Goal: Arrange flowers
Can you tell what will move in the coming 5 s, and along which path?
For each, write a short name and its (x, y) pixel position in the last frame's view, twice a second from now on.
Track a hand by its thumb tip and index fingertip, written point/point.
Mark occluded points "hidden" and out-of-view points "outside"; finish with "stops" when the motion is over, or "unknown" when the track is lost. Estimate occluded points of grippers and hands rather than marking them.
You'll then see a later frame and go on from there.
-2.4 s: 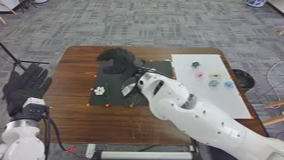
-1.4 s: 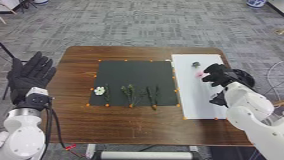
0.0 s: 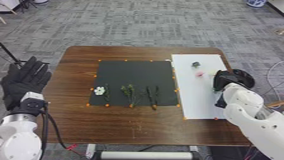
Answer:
pale teal flower head: (216, 87) (198, 73) (149, 66) (118, 68) (109, 76) (105, 79) hidden (119, 85) (119, 85) (118, 86) (116, 86)
left black-gloved robot hand: (12, 65)/(34, 57) (8, 68)/(30, 59) (13, 71)/(34, 64) (21, 69)/(41, 62) (21, 66)/(41, 58) (21, 66)/(41, 58) (20, 68)/(41, 59) (20, 70)/(40, 62) (18, 74)/(38, 65) (17, 75)/(38, 66) (17, 76)/(38, 67)
right black-gloved robot hand: (216, 89)/(214, 84) (199, 75)/(197, 71) (151, 68)/(148, 63) (119, 70)/(116, 65) (111, 76)/(107, 72) (107, 79)/(104, 75) (108, 80)/(105, 76) (117, 82)/(113, 78) (121, 83)/(117, 79) (119, 86)/(114, 82) (118, 87)/(113, 83)

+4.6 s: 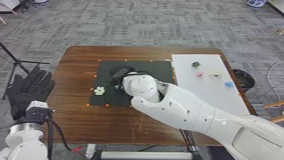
pale teal flower head: (118, 86) (115, 85) (110, 82) stops
light blue flower head: (229, 84) (229, 84) (229, 84) (229, 84) (229, 84) hidden hidden hidden (231, 84) (221, 83) (180, 76)
left black-gloved robot hand: (17, 75)/(38, 66) (17, 76)/(38, 67) (18, 76)/(38, 67) (18, 76)/(38, 67) (18, 78)/(38, 69) (20, 75)/(39, 66) (22, 70)/(41, 62) (22, 72)/(41, 64) (23, 74)/(41, 65) (22, 76)/(40, 68) (20, 79)/(37, 71)
right black-gloved robot hand: (118, 87)/(114, 82) (117, 87)/(113, 82) (112, 85)/(110, 79) (112, 83)/(110, 76) (120, 73)/(121, 65) (163, 74)/(162, 67) (218, 81)/(213, 78) (225, 86)/(223, 81) (231, 90)/(230, 84) (221, 89)/(221, 83) (180, 81)/(182, 73)

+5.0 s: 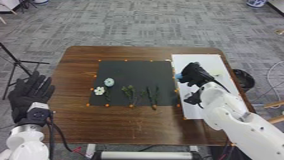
light blue flower head: (180, 76) (132, 74) (130, 77) (129, 80) (127, 84) stops
left black-gloved robot hand: (20, 79)/(37, 71) (21, 77)/(38, 69) (22, 77)/(39, 69) (22, 77)/(40, 69) (23, 76)/(41, 69) (23, 77)/(41, 69) (23, 76)/(42, 67) (25, 74)/(44, 66) (25, 76)/(44, 68) (26, 78)/(45, 70) (28, 78)/(46, 70)
right black-gloved robot hand: (180, 81)/(182, 73) (135, 78)/(134, 71) (134, 80)/(131, 73) (132, 83)/(129, 76) (130, 86)/(127, 78) (132, 85)/(129, 76) (170, 70)/(169, 61) (193, 80)/(191, 74) (198, 81)/(196, 76) (200, 83)/(198, 77) (188, 78)/(186, 72)

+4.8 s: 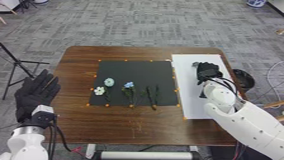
large cream flower head: hidden (216, 73) (216, 73) (216, 73) (216, 73) (216, 73) (216, 73) (216, 73) (217, 73) (214, 73) (188, 71)
left black-gloved robot hand: (28, 78)/(46, 70) (28, 77)/(47, 69) (30, 76)/(48, 68) (32, 74)/(50, 67) (31, 75)/(50, 68) (31, 76)/(50, 68) (28, 78)/(47, 70) (27, 78)/(46, 70) (35, 70)/(52, 62) (46, 56)/(62, 49) (55, 52)/(71, 46)
right black-gloved robot hand: (199, 84)/(198, 77) (171, 69)/(168, 64) (156, 76)/(152, 71) (140, 83)/(136, 78) (137, 84)/(133, 79) (137, 83)/(135, 75) (176, 75)/(175, 64) (217, 69)/(215, 57) (220, 73)/(217, 63) (213, 80)/(212, 73) (188, 76)/(186, 69)

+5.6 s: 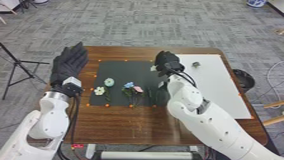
large cream flower head: (157, 68) (153, 80) (152, 82) stops
left black-gloved robot hand: (67, 48)/(81, 42) (69, 48)/(83, 43) (68, 49)/(81, 44) (64, 49)/(78, 44) (63, 48)/(77, 43) (64, 48)/(78, 43) (64, 47)/(79, 42) (63, 48)/(78, 43) (60, 50)/(75, 46) (57, 54)/(72, 49) (55, 56)/(70, 51)
right black-gloved robot hand: (158, 71)/(156, 64) (154, 83)/(152, 76) (153, 85)/(151, 78) (158, 81)/(157, 70) (172, 73)/(171, 61) (188, 68)/(187, 61) (194, 69)/(193, 64) (195, 72)/(194, 67) (185, 77)/(183, 72) (168, 85)/(166, 80) (163, 92)/(160, 86)

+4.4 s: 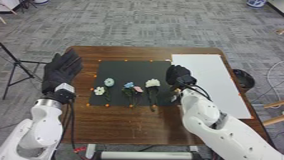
left black-gloved robot hand: (57, 54)/(72, 48) (56, 56)/(71, 52) (49, 56)/(65, 51) (49, 56)/(64, 50) (47, 58)/(62, 51) (43, 60)/(59, 52) (32, 60)/(49, 51) (21, 61)/(39, 52) (13, 63)/(32, 55) (4, 66)/(26, 58) (2, 71)/(23, 63)
right black-gloved robot hand: (170, 84)/(167, 79) (164, 92)/(161, 86) (162, 92)/(159, 87) (161, 91)/(160, 85) (170, 80)/(171, 72) (185, 63)/(188, 51) (189, 59)/(195, 43) (188, 59)/(195, 41) (185, 62)/(191, 43) (182, 64)/(186, 44) (169, 72)/(169, 53)

